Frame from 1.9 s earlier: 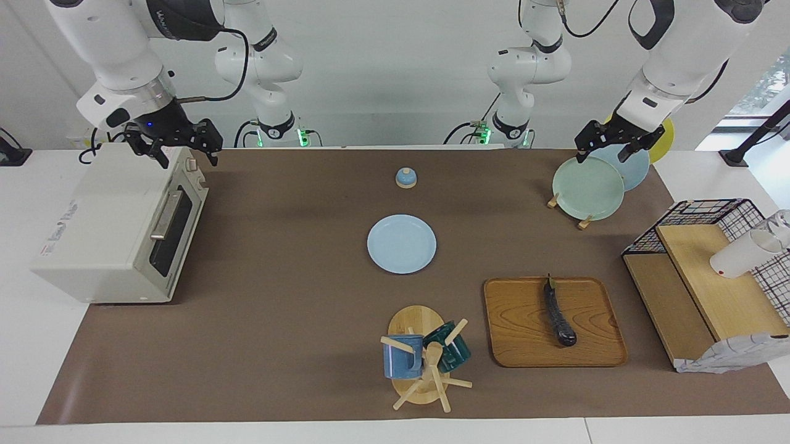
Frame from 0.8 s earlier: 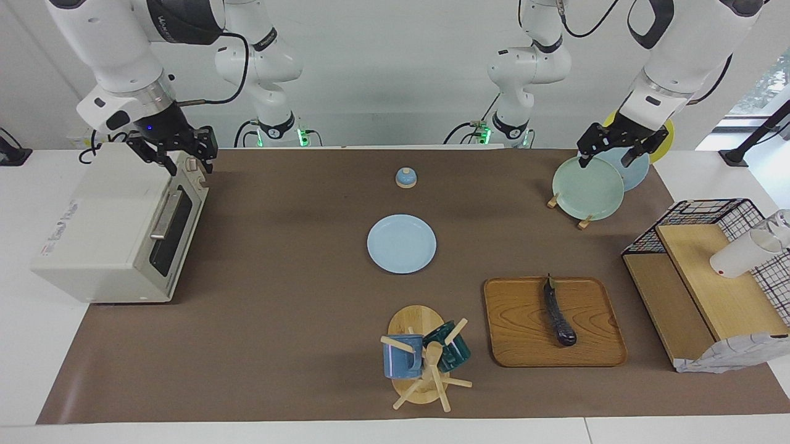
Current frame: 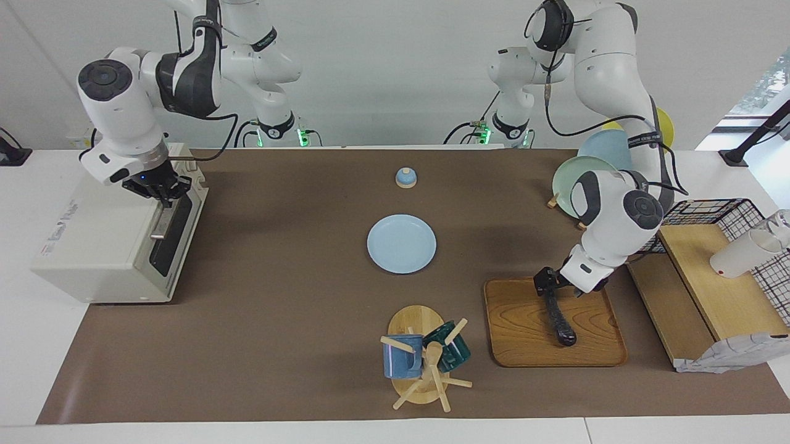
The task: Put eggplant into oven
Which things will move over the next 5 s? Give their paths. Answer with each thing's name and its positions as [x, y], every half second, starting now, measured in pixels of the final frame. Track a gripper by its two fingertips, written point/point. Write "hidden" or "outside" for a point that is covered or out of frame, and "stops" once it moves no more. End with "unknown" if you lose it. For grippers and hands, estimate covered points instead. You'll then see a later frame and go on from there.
dark purple eggplant: [558, 314] [558, 314] [558, 312] [560, 305] [513, 262] [435, 231] [404, 236] [393, 240] stops
oven door with glass window: [174, 231] [175, 231] [191, 233] [206, 245] [212, 250] stops
robot's left gripper: [544, 293]/[578, 294] [536, 303]/[571, 306] [540, 305]/[565, 308] [550, 304]/[560, 305] [523, 248]/[533, 249] [418, 225]/[427, 224] [394, 236]/[403, 235] [403, 232]/[434, 231] [506, 235]/[542, 235] [559, 230]/[594, 230] [575, 198]/[613, 198]
robot's right gripper: [169, 205]/[169, 205] [167, 209]/[167, 209] [210, 220]/[211, 220] [241, 244]/[241, 244] [250, 259]/[250, 259] [291, 254]/[297, 254] [293, 252]/[310, 252] [291, 250]/[312, 249] [328, 238]/[350, 236] [424, 223]/[443, 221] [431, 238]/[449, 237]

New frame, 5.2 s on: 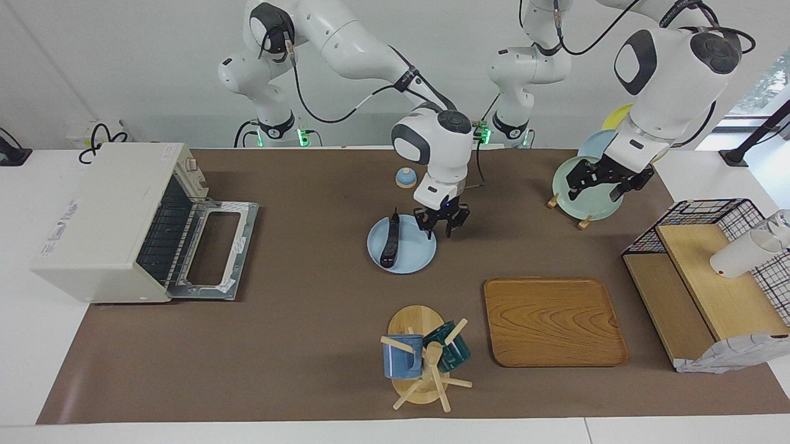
dark purple eggplant: [390, 241] [390, 239] [383, 236] [342, 237] [264, 233] [197, 234] [168, 234] [153, 232] [154, 231] [161, 229] [163, 229]
light blue plate: [401, 243] [400, 242] [393, 241] [354, 242] [278, 238] [212, 237] [183, 235] [167, 231] [168, 231] [174, 231] [175, 233]
robot's left gripper: [575, 197]/[614, 197] [574, 193]/[612, 193] [575, 179]/[614, 178] [576, 174]/[615, 173] [579, 163]/[619, 163] [582, 172]/[623, 172] stops
robot's right gripper: [429, 239]/[446, 237] [424, 239]/[438, 238] [425, 238]/[426, 238] [387, 238]/[388, 238] [302, 232]/[304, 232] [242, 228]/[243, 228] [213, 226]/[214, 226] [202, 227]/[204, 227] [200, 229]/[207, 228] [212, 230]/[220, 229] [256, 248]/[257, 248]

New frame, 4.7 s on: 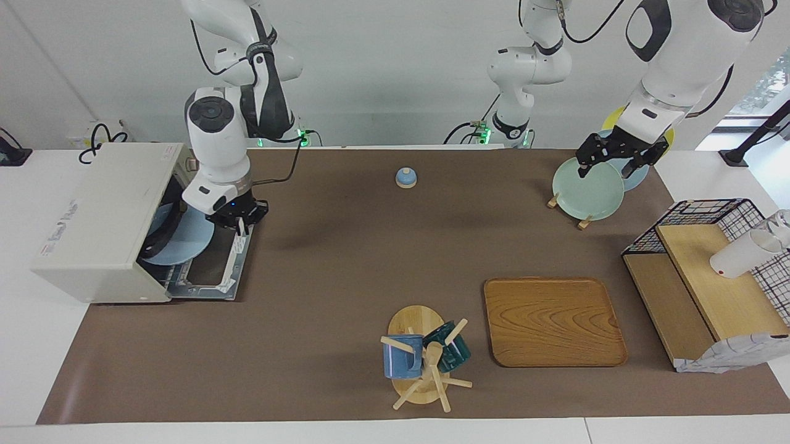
light blue plate: [175, 232] [175, 233] [174, 233] [171, 232] [163, 230] [154, 229] [148, 229] stops
oven door with glass window: [214, 250] [214, 250] [214, 250] [212, 249] [204, 243] [192, 237] [181, 234] [172, 232] stops
robot's right gripper: [236, 234]/[243, 233] [255, 252]/[257, 252] [250, 254]/[252, 254] [250, 254]/[252, 254] [241, 244]/[243, 244] [208, 227]/[212, 227] [179, 218]/[184, 217] [173, 210]/[178, 209] [158, 194]/[163, 194] [160, 179]/[179, 176] [147, 176]/[193, 169]

